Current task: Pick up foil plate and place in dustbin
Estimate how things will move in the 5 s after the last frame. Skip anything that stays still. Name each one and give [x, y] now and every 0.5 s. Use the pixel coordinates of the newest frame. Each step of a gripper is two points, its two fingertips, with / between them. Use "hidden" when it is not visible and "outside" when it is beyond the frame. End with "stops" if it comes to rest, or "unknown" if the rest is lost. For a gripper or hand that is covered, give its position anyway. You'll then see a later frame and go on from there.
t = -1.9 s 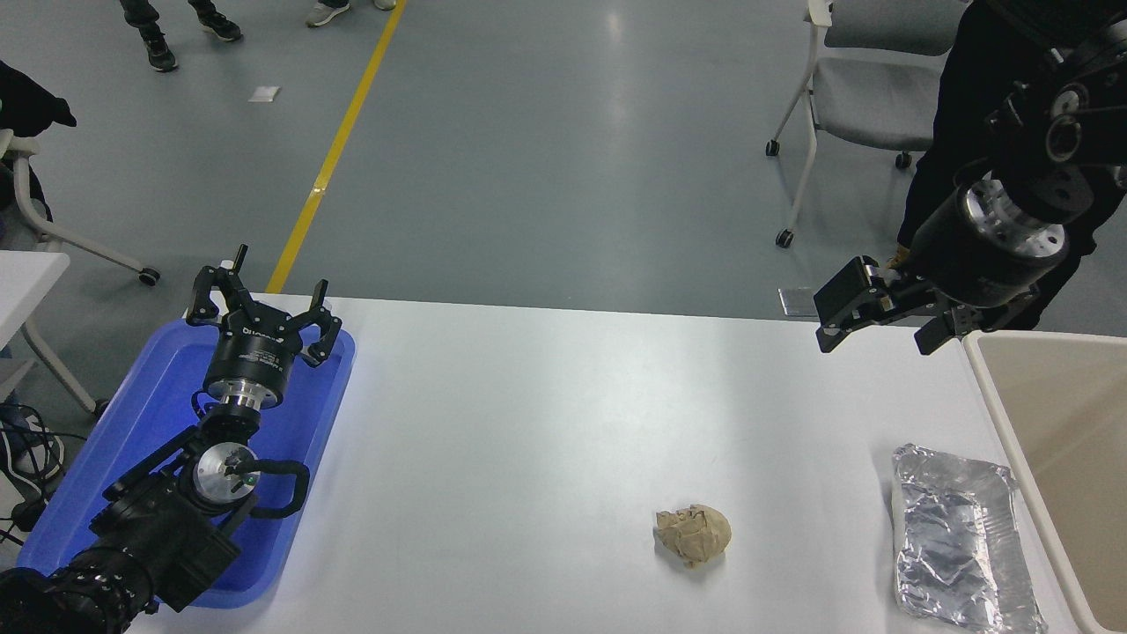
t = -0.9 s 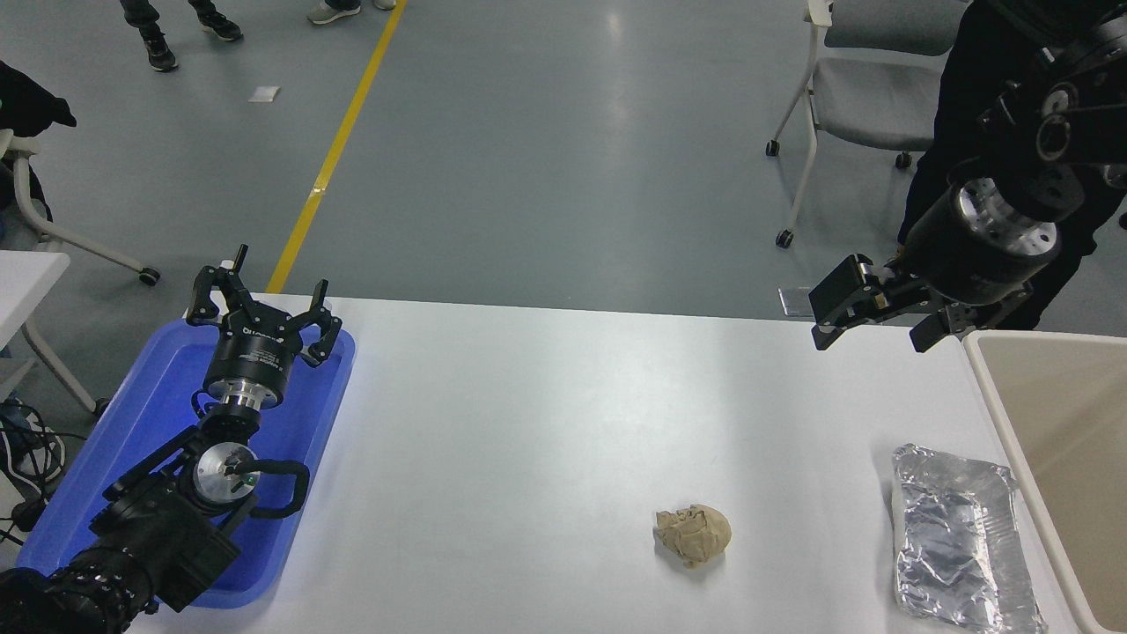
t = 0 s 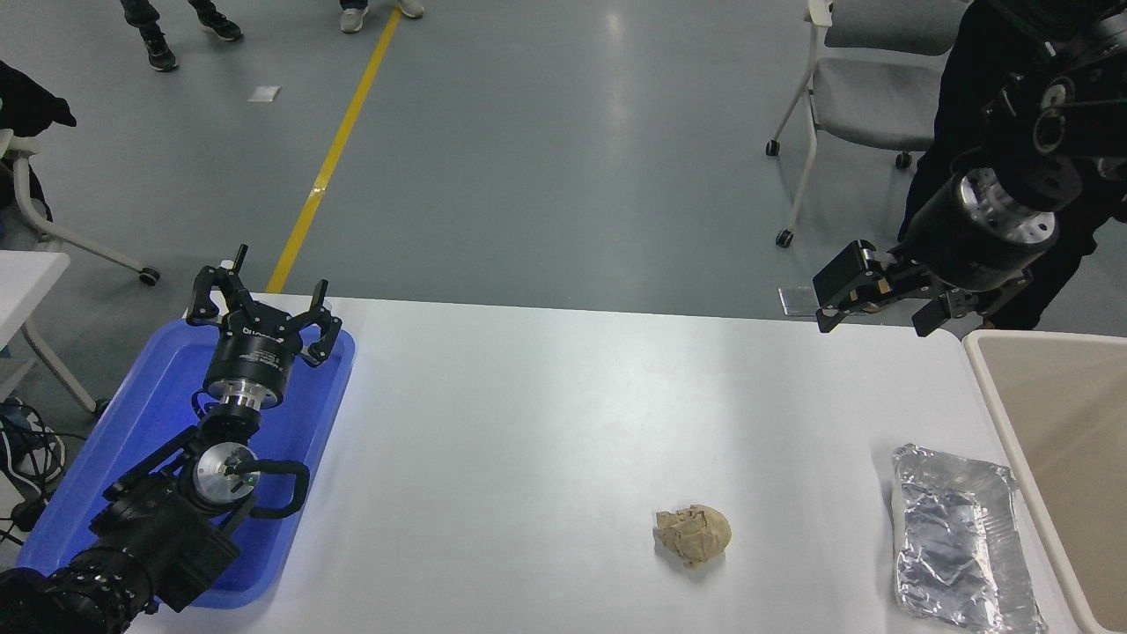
robot's right gripper: [828, 323]/[917, 327] [844, 312]/[934, 316] [873, 302]/[961, 309] [971, 338]/[1064, 340] [1031, 419]/[1124, 430] [1020, 496]/[1104, 525] [1015, 523]/[1096, 556] [992, 526]/[1070, 558] [996, 540]/[1064, 565] [1003, 553]/[1022, 558] [1003, 563]/[1003, 563]

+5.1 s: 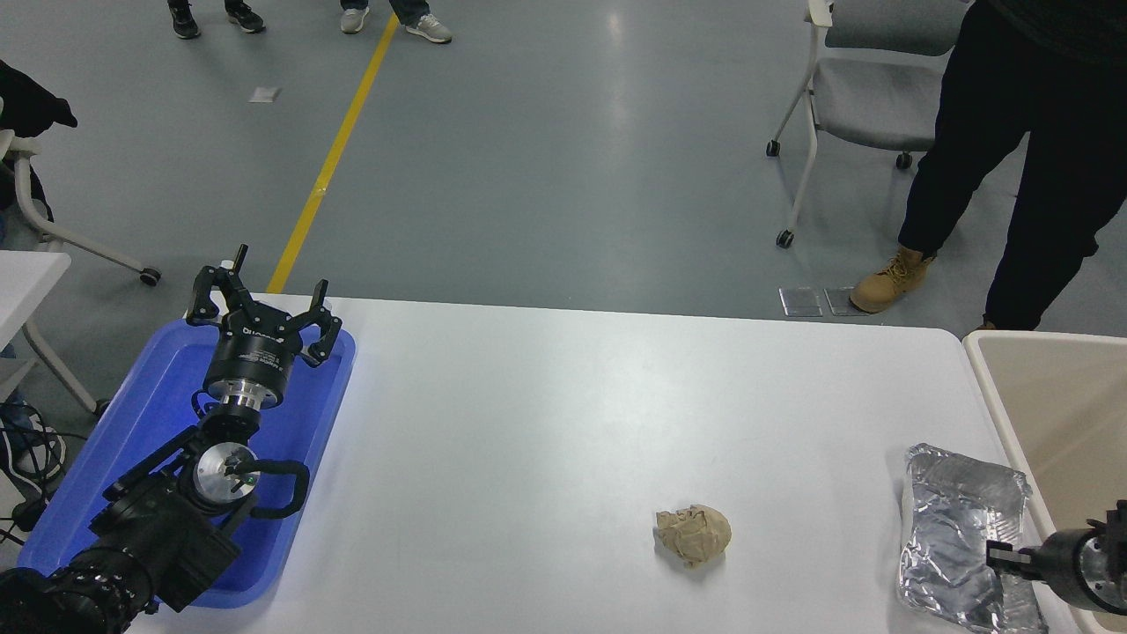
silver foil plate: [969, 537] [974, 511] [995, 448] [1023, 350] [1025, 293] [1052, 275] [1122, 265] [1125, 333] [1125, 390] [1125, 435] [1121, 471]
robot's right gripper: [1004, 563]/[1004, 563] [1020, 538]/[1020, 538] [1030, 473]/[1030, 473] [1064, 370]/[1064, 370] [1072, 309]/[1072, 309] [1100, 288]/[1100, 288] outside outside outside outside outside

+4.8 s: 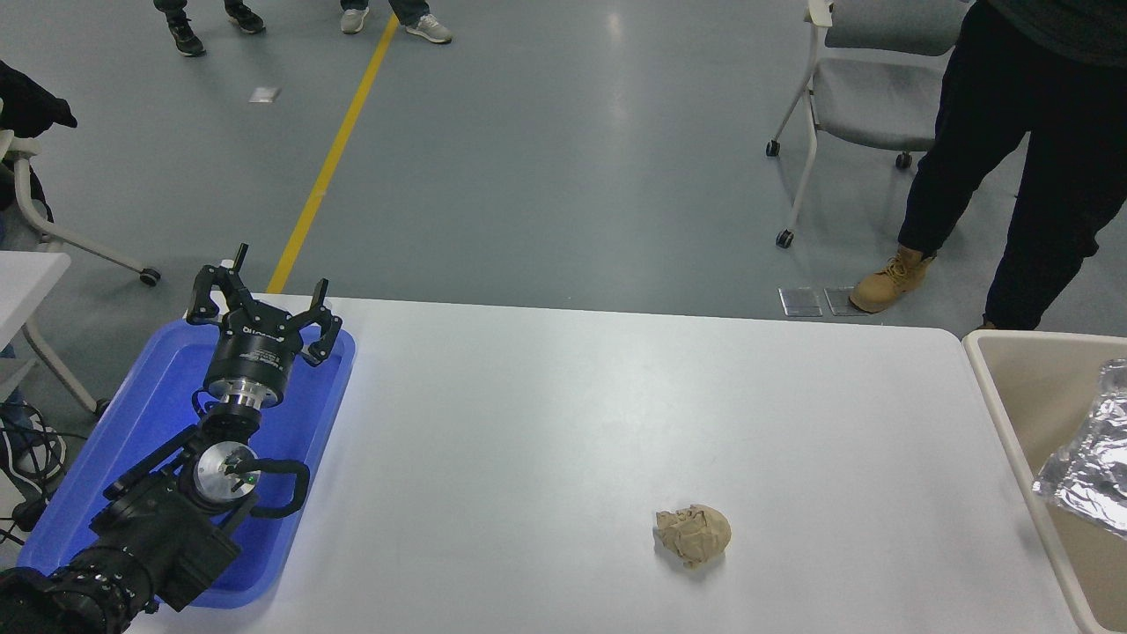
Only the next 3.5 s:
silver foil plate: [1125, 458] [1108, 498] hidden hidden hidden hidden hidden hidden
robot's right gripper: outside outside outside [1064, 250]/outside [926, 207]/[1000, 227] [873, 243]/[951, 258] [854, 316]/[940, 327] [846, 330]/[935, 339]

